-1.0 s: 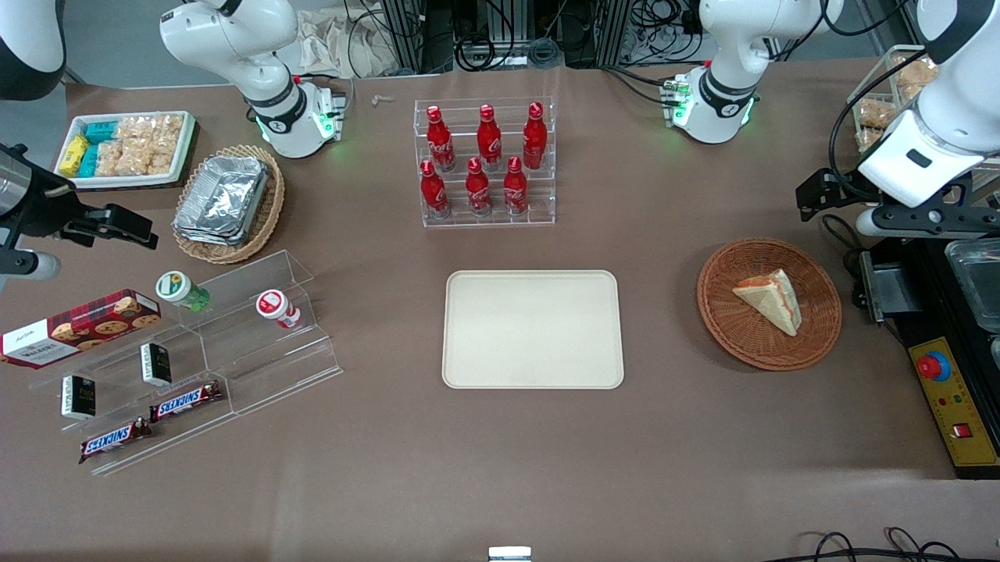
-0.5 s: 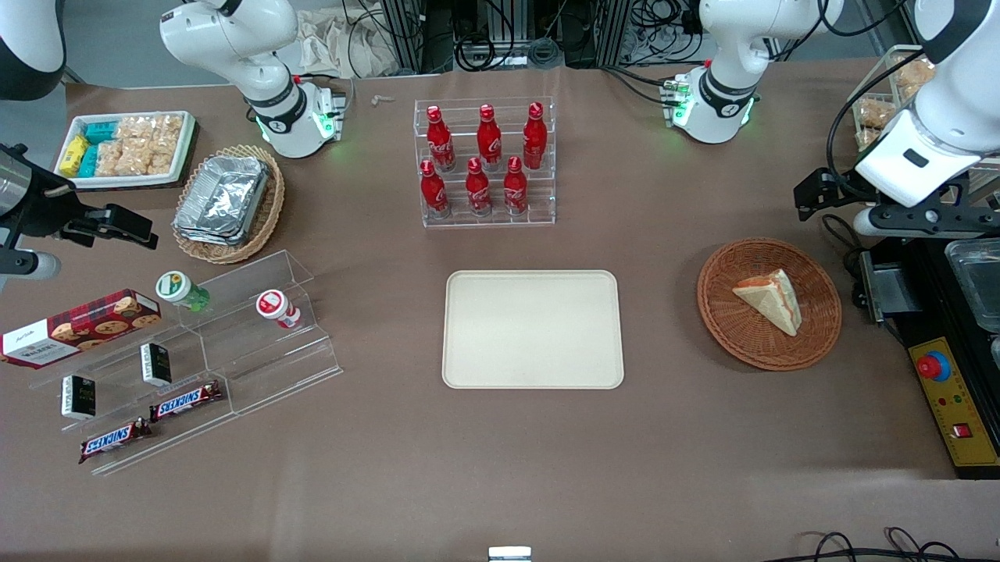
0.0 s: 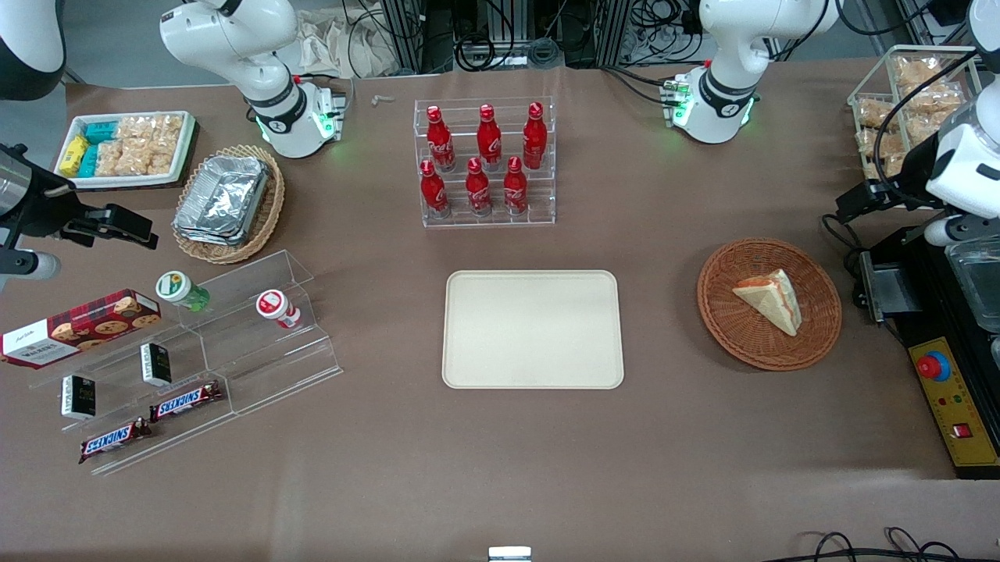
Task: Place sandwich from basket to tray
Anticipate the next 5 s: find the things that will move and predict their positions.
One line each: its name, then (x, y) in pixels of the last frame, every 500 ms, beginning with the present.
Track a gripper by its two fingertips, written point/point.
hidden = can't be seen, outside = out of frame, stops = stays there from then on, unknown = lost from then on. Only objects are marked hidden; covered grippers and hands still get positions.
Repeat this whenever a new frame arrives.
triangular sandwich: (770, 300) (770, 300) (770, 300) (770, 300) (770, 300) (770, 300) (770, 300) (773, 298) (785, 289) (749, 293) (701, 300)
gripper: (841, 220)/(900, 207) (804, 249)/(847, 222) (772, 270)/(808, 242) (759, 293)/(790, 263) (761, 298)/(789, 268) (767, 301)/(794, 270) (761, 303)/(788, 273) (764, 298)/(778, 282) (778, 287)/(785, 279) (781, 256)/(788, 251) (708, 265)/(717, 263)

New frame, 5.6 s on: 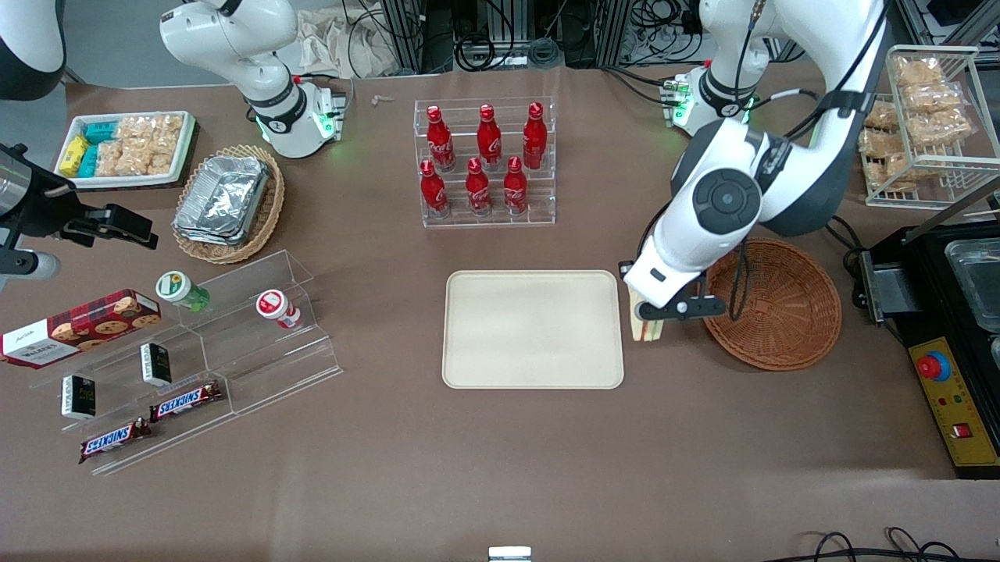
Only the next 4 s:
triangular sandwich: (645, 309) (609, 325) (598, 328) stops
gripper: (643, 282)/(652, 281) (607, 303)/(615, 303) (598, 311)/(606, 311) (594, 313)/(616, 314) (592, 315)/(637, 316) (631, 310)/(683, 305) (696, 290)/(753, 285) (823, 244)/(887, 243) (822, 238)/(887, 239)

